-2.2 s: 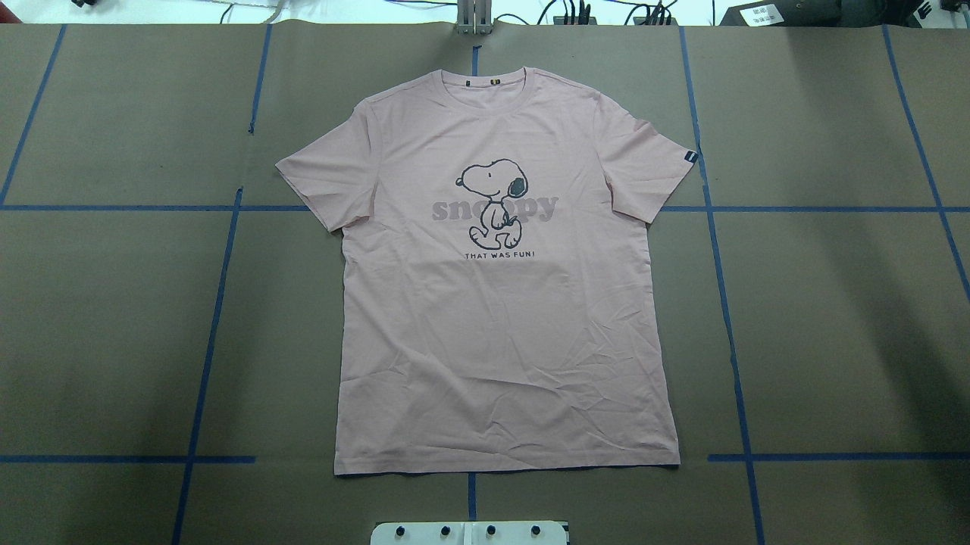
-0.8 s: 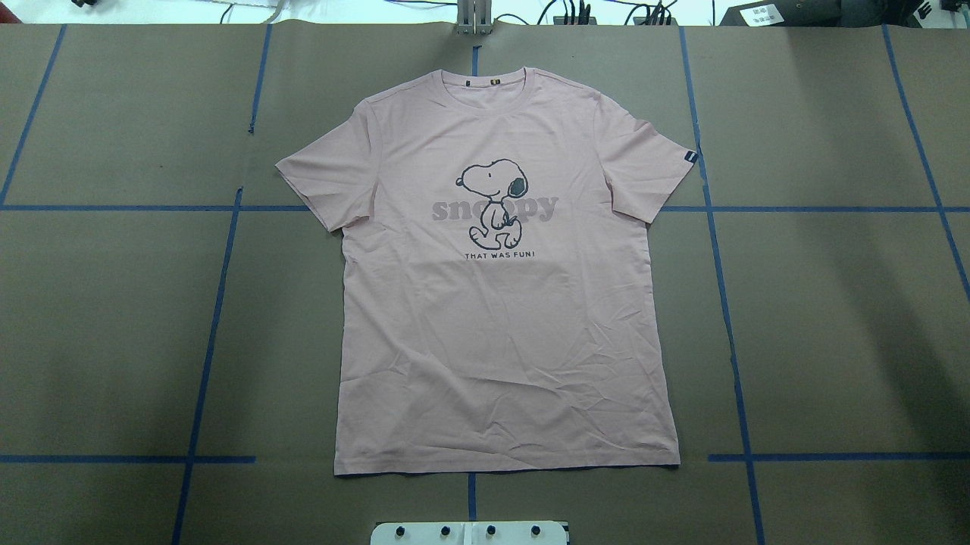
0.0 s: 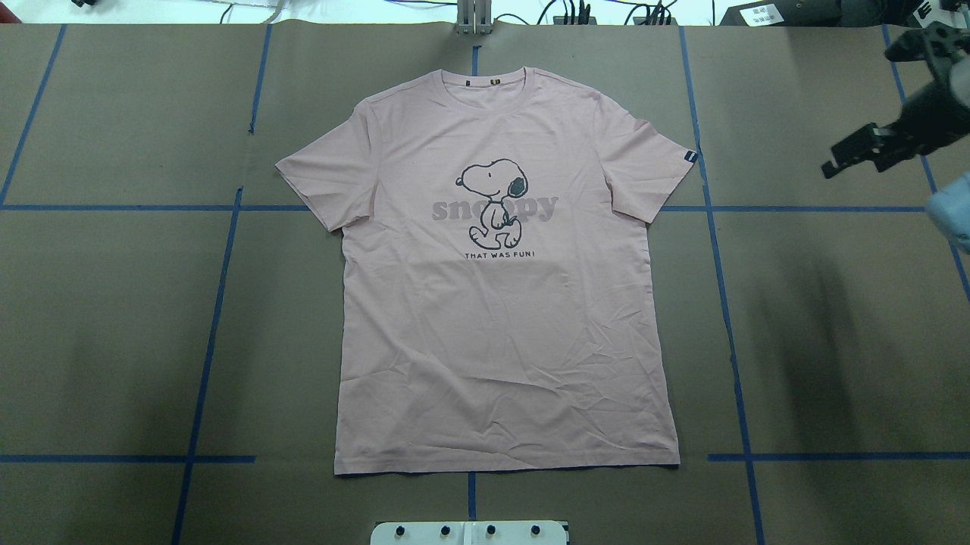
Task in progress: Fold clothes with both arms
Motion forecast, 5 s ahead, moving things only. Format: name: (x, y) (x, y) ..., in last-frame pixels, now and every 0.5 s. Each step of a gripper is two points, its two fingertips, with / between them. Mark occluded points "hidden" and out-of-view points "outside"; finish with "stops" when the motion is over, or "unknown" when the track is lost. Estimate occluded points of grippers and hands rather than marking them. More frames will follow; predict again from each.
robot's left gripper: outside outside outside outside outside outside outside outside outside outside (31, 138)/(84, 142)
robot's right gripper: (814, 172)/(863, 167) (699, 153)/(742, 158) (673, 142)/(710, 148) (672, 140)/(706, 145) (674, 151)/(704, 156) (683, 155)/(698, 157) (675, 145)/(676, 145) (617, 145)/(619, 145) (585, 142)/(586, 142) (580, 138)/(590, 139) (560, 115)/(608, 119)

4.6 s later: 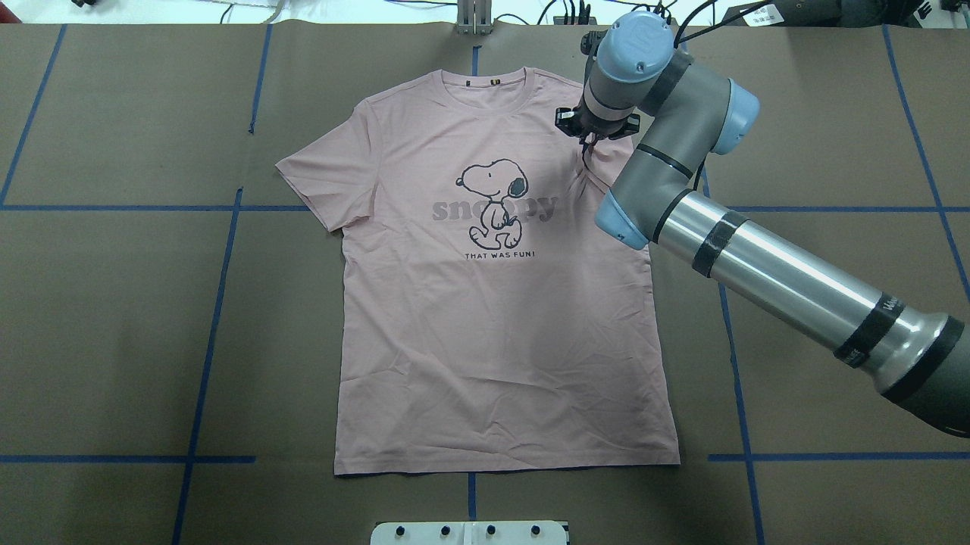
robot's left gripper: outside (75, 133)/(129, 136) (198, 142)/(246, 140) (249, 162)/(288, 162) (267, 168)/(291, 169) (284, 167)/(285, 167) (320, 155)/(321, 155) (384, 146)/(384, 146) (396, 143)/(397, 143) (405, 141)/(406, 141) (412, 145)/(438, 137)
robot's right gripper: (573, 134)/(596, 136) (569, 111)/(620, 117) (629, 110)/(681, 120) (647, 118)/(698, 128) (648, 120)/(699, 129) (648, 120)/(700, 129) (650, 123)/(701, 132) (651, 127)/(703, 135) (652, 129)/(703, 137) (652, 131)/(703, 139) (641, 135)/(692, 145)

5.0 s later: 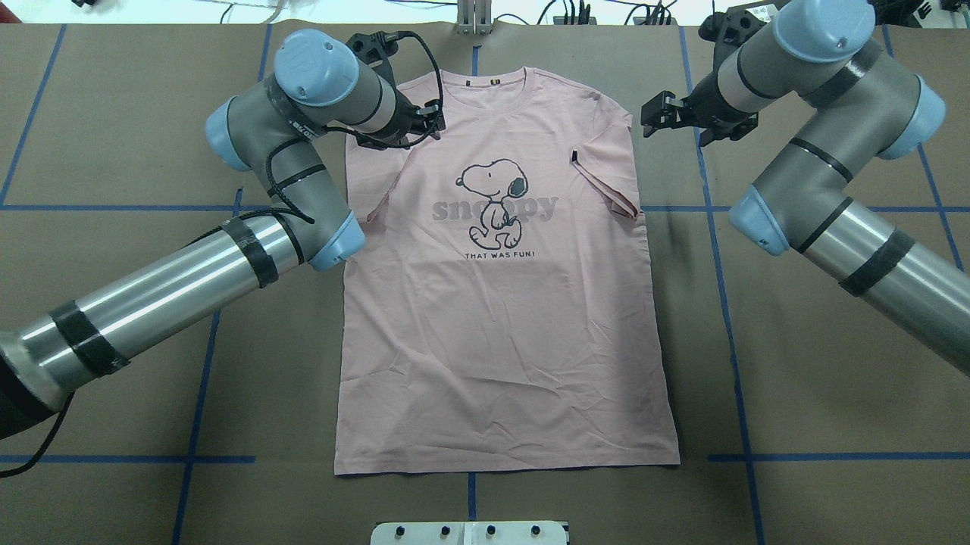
robot's left gripper: (410, 149)/(440, 139) (382, 190)/(419, 177) (378, 197)/(416, 185) (377, 198)/(415, 185) (376, 199)/(414, 186) (375, 200)/(413, 187) (376, 208)/(415, 193) (372, 303)/(415, 286) (327, 429)/(372, 411) (322, 481)/(366, 463) (328, 481)/(367, 465)
robot's right gripper: (636, 140)/(687, 151) (597, 261)/(648, 281) (624, 379)/(671, 405) (636, 423)/(678, 449) (645, 431)/(683, 455) (656, 448)/(674, 459) (667, 454)/(667, 454) (666, 452)/(667, 453) (668, 445)/(668, 445) stops

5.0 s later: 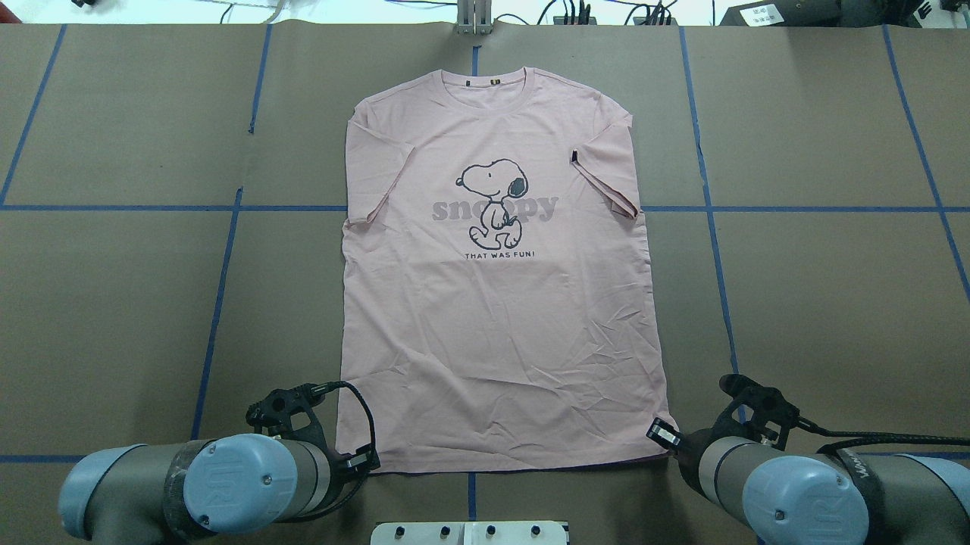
pink Snoopy T-shirt: (499, 279) (499, 279) (499, 279) (499, 279) (499, 279) (499, 279) (499, 279) (499, 267) (500, 256) (500, 238) (503, 221)
robot's left gripper: (328, 481)/(367, 465) (331, 476)/(363, 463) (338, 472)/(357, 464) (338, 471)/(354, 464) (346, 467)/(346, 467) (352, 467)/(352, 467) (335, 471)/(335, 471) (315, 489)/(315, 489) (338, 382)/(339, 382) (320, 233)/(320, 232) (336, 152)/(336, 152)
robot's right gripper: (669, 441)/(669, 441) (670, 440)/(670, 440) (670, 437)/(670, 437) (671, 435)/(671, 435) (670, 434)/(671, 434) (672, 432)/(672, 433) (686, 452)/(686, 453) (705, 490)/(705, 490) (680, 384)/(681, 384) (675, 235)/(675, 235) (677, 161)/(677, 161)

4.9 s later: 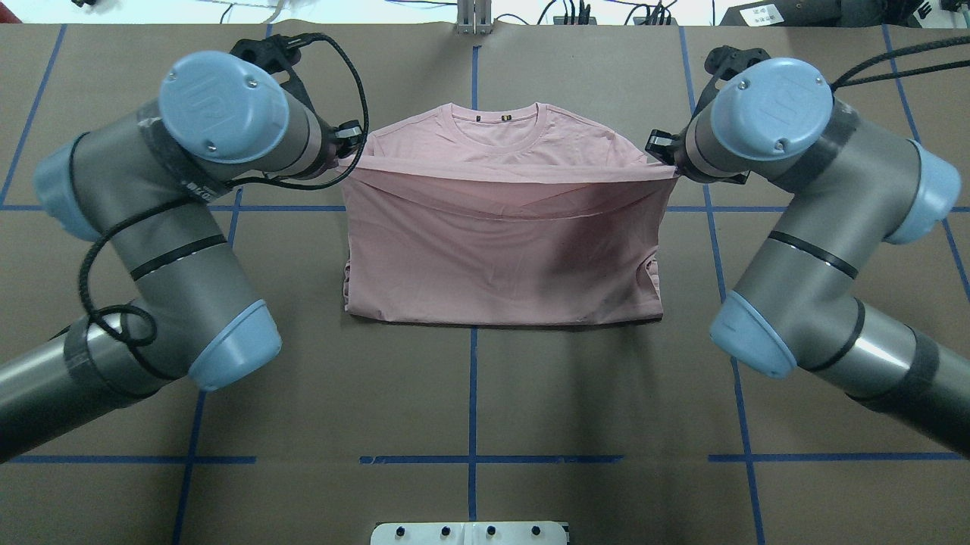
pink Snoopy T-shirt: (503, 221) (500, 218) (497, 212) (491, 201) (491, 200) (491, 200) (491, 200) (491, 200) (491, 200) (495, 205) (503, 214)
robot's left gripper: (330, 162)/(330, 162) (353, 133)/(353, 133) (352, 135)/(352, 135) (346, 122)/(347, 122) (338, 114)/(344, 113) (335, 113)/(344, 109) (320, 120)/(330, 116) stops
robot's right gripper: (680, 170)/(680, 170) (645, 140)/(645, 140) (632, 138)/(632, 138) (630, 134)/(630, 134) (622, 130)/(634, 135) (600, 121)/(651, 138) (624, 201)/(667, 223) (622, 258)/(657, 279) (620, 277)/(653, 296) (632, 285)/(635, 287) (634, 283)/(634, 283)

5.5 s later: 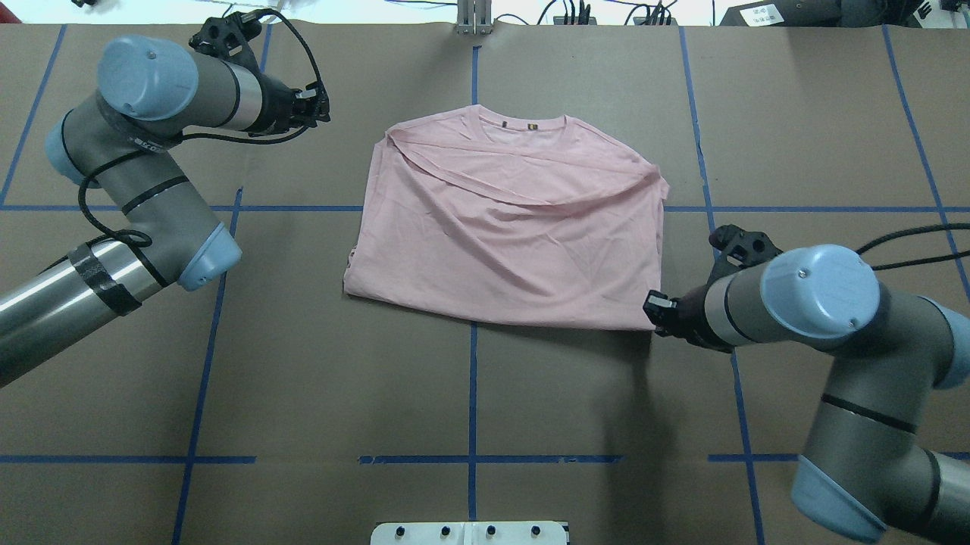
pink Snoopy T-shirt: (511, 223) (564, 344) (584, 388) (584, 388) (584, 388) (584, 387) (584, 387) (585, 386) (554, 357) (506, 311) (458, 265)
robot's left gripper: (316, 121)/(329, 116) (323, 136)/(335, 129) (346, 221)/(369, 206) (373, 338)/(400, 323) (389, 372)/(416, 358) (389, 366)/(413, 354) (385, 361)/(407, 349) (395, 348)/(400, 345) (378, 304)/(379, 304) (369, 180)/(369, 180) (367, 106)/(369, 105)
robot's right gripper: (658, 334)/(658, 334) outside outside (635, 410)/(693, 447) (644, 357)/(700, 393) (645, 355)/(701, 390) (645, 355)/(701, 390) (646, 354)/(701, 390) (644, 353)/(700, 389) (641, 347)/(696, 383) (639, 332)/(693, 369)

